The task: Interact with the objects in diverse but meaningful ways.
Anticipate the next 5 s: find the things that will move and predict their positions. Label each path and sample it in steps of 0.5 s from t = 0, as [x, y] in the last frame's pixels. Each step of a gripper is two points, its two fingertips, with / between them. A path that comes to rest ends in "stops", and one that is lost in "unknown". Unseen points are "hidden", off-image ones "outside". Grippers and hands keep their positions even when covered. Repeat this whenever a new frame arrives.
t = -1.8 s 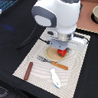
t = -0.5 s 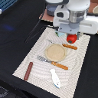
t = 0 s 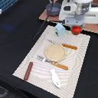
red toy tomato: [76, 30] [76, 30] [75, 29] [73, 32] [71, 36] [70, 36] stops
gripper: [73, 27]/[80, 27] [74, 22]/[80, 23] [72, 26]/[79, 26] [70, 29]/[77, 30] [68, 32]/[74, 33] [65, 33]/[76, 34] [67, 29]/[80, 31] [68, 25]/[83, 26] [64, 32]/[79, 34] [56, 42]/[71, 46] [47, 52]/[62, 57]

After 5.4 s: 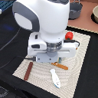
white and blue toy fish: [55, 78] [55, 78] [55, 78] [55, 78] [55, 79] [55, 79] hidden hidden [61, 55] hidden hidden
gripper: [42, 59]/[58, 60] [39, 67]/[55, 65] [39, 71]/[56, 71] [42, 74]/[59, 74] [43, 77]/[60, 77] [44, 79]/[57, 79] [47, 80]/[53, 79] [52, 73]/[58, 72] [59, 60]/[64, 58] [60, 52]/[64, 49] [58, 52]/[62, 49]

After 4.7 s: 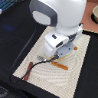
gripper: [60, 52]/[64, 49] [58, 52]/[62, 49] [56, 53]/[60, 51] [53, 55]/[62, 49] [56, 50]/[68, 43] [50, 52]/[63, 44] [40, 59]/[55, 52] [30, 64]/[46, 59] [20, 68]/[36, 66] [14, 71]/[29, 70] [17, 73]/[22, 72]

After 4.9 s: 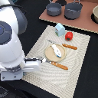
brown toy sausage: hidden hidden [32, 55] [42, 41] [49, 31] [54, 23] [55, 23] [53, 29] [50, 31] [50, 31] [49, 30]
gripper: [16, 72]/[24, 72] [18, 72]/[21, 72] [28, 59]/[32, 58] [40, 42]/[43, 41] [49, 32]/[51, 31] [54, 24]/[56, 23] [56, 21]/[58, 20] [52, 28]/[54, 27] [49, 32]/[52, 31] [48, 30]/[50, 29] [45, 27]/[54, 25]

